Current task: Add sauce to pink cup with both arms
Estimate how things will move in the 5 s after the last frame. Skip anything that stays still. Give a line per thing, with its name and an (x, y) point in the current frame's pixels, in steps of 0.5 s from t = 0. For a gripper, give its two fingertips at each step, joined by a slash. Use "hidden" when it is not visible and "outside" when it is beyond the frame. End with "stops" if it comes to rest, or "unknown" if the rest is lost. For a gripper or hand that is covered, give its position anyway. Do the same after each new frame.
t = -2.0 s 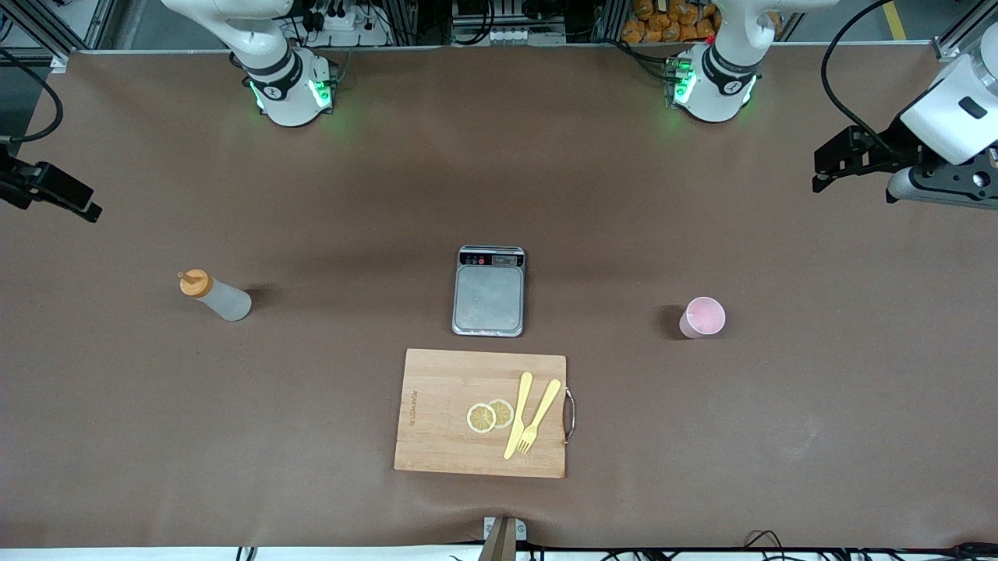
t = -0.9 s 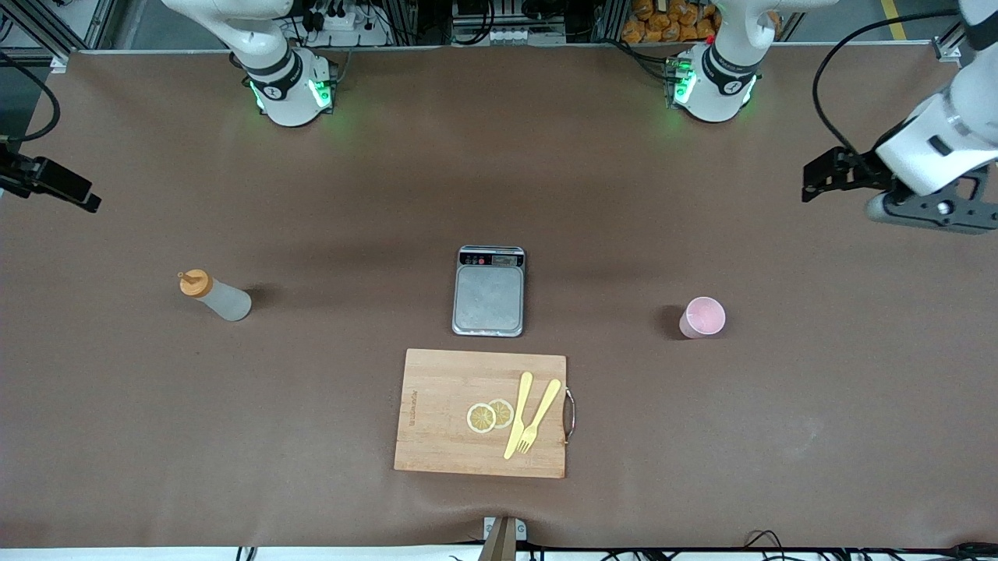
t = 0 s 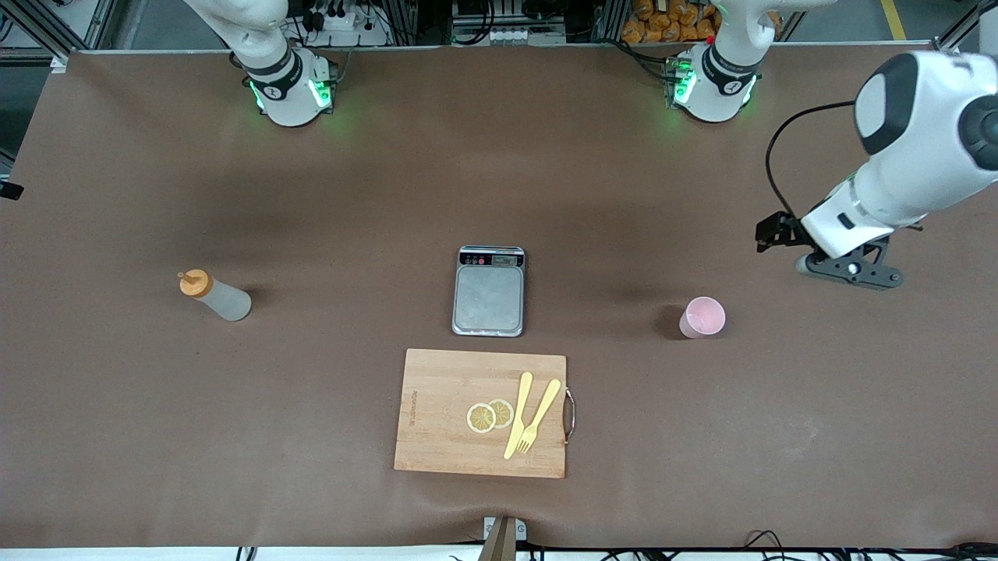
pink cup: (702, 318) (702, 318) (702, 318) (702, 318) (707, 315) (703, 317) (655, 303) (574, 279) (503, 269) (481, 287) (477, 293)
robot's left gripper: (762, 247)/(815, 258) (735, 273)/(782, 283) (717, 305)/(760, 314) (710, 314)/(752, 323) (714, 320)/(734, 326) (721, 325)/(723, 326) (670, 314)/(671, 314) (588, 284)/(590, 284) (512, 269)/(514, 269) (495, 288)/(496, 288) (488, 290)/(498, 288)
robot's right gripper: outside/(21, 192) (22, 181)/(47, 215) (72, 197)/(83, 236) (130, 225)/(132, 263) (157, 245)/(154, 284) (185, 260)/(180, 298) (211, 274)/(208, 312) (223, 279)/(221, 317) (228, 284)/(226, 312) (227, 288)/(226, 312) (229, 293)/(229, 318)

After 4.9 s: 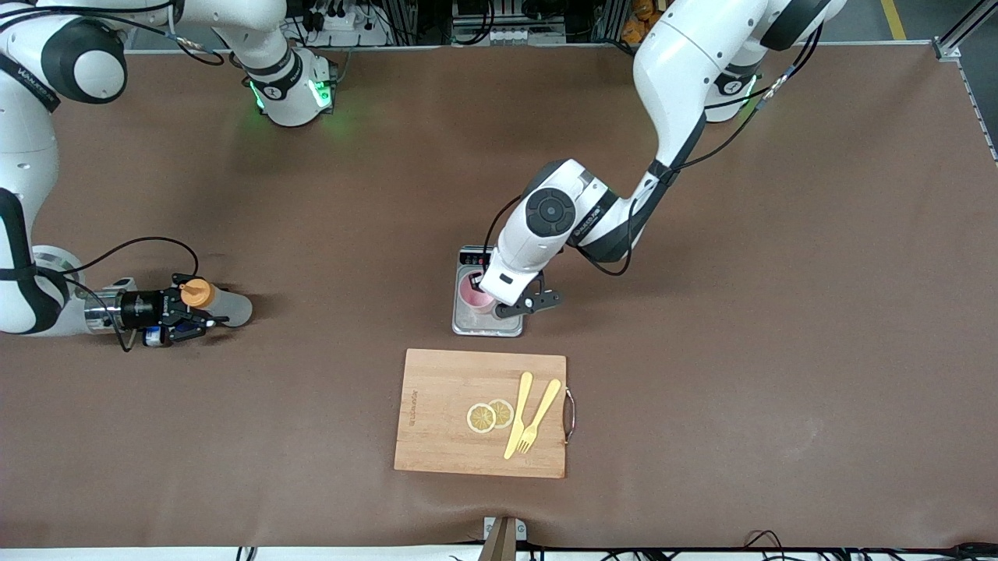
sauce bottle with orange cap: (220, 304) (223, 310) (238, 314) (268, 317) (312, 321) (358, 316) (389, 307) (404, 292) (403, 288) stops
robot's left gripper: (489, 290)/(496, 288) (473, 294)/(509, 286) (480, 288)/(524, 279) (559, 298)/(608, 289) (662, 282)/(715, 279) (756, 248)/(816, 254) (789, 205)/(855, 214) (808, 199)/(875, 204) stops
robot's right gripper: (228, 292)/(228, 317) (231, 298)/(231, 324) (238, 304)/(240, 330) (272, 306)/(276, 333) (309, 308)/(312, 334) (357, 299)/(358, 325) (374, 292)/(373, 316) (386, 275)/(384, 298) (372, 273)/(370, 296) stops

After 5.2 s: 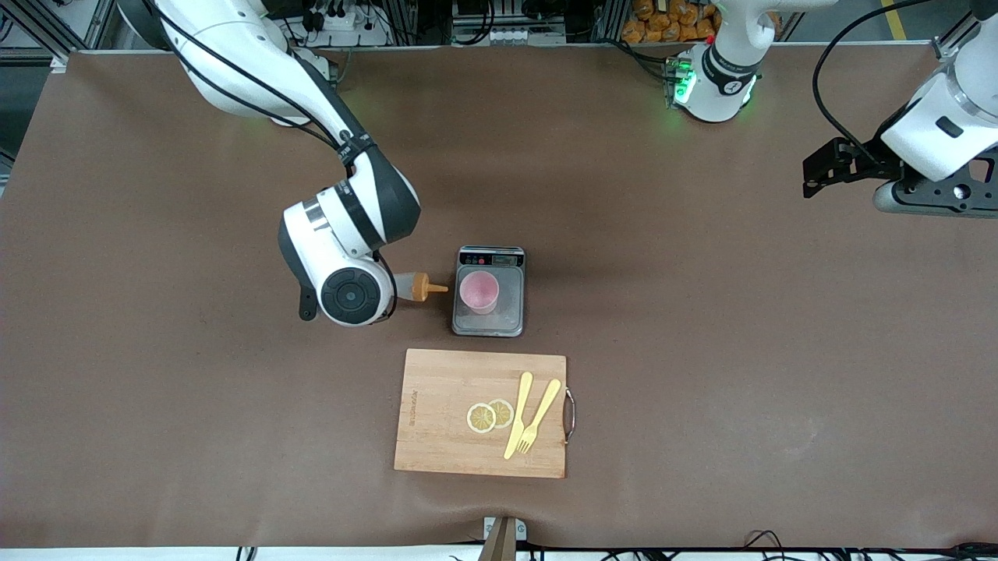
sauce bottle with orange cap: (398, 287) (384, 294) (340, 301) (259, 292) (225, 284) (204, 279) (201, 277) (209, 276) stops
robot's left gripper: (808, 193)/(875, 197) (808, 193)/(874, 197) (809, 192)/(875, 197) (822, 194)/(887, 197) (831, 191)/(899, 199) (856, 190)/(925, 203) (841, 189)/(910, 204) (837, 189)/(905, 204) (831, 191)/(899, 205) stops
robot's right gripper: (372, 270)/(370, 292) (361, 278)/(360, 301) (336, 286)/(338, 310) (260, 277)/(266, 302) (215, 267)/(223, 290) (203, 269)/(209, 289) (209, 268)/(214, 287) (217, 268)/(222, 287) (219, 268)/(225, 290) (206, 266)/(216, 303) (162, 265)/(174, 305)

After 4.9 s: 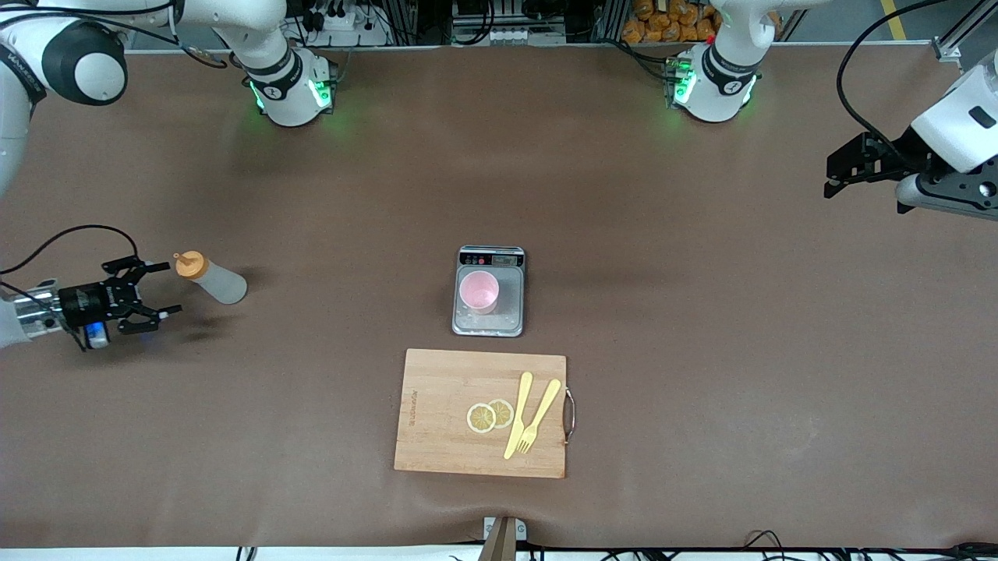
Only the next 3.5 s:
robot's left gripper: (828, 193)/(896, 207) (819, 193)/(886, 206) (822, 194)/(889, 207) (814, 199)/(879, 211) (803, 203)/(867, 217) (784, 199)/(849, 216) (766, 196)/(830, 213) (752, 191)/(815, 210)
robot's right gripper: (168, 266)/(179, 305) (124, 247)/(145, 288) (96, 204)/(128, 246) (117, 159)/(163, 197) (57, 144)/(108, 169) (84, 136)/(135, 157) (77, 148)/(130, 166) (67, 152)/(120, 170)

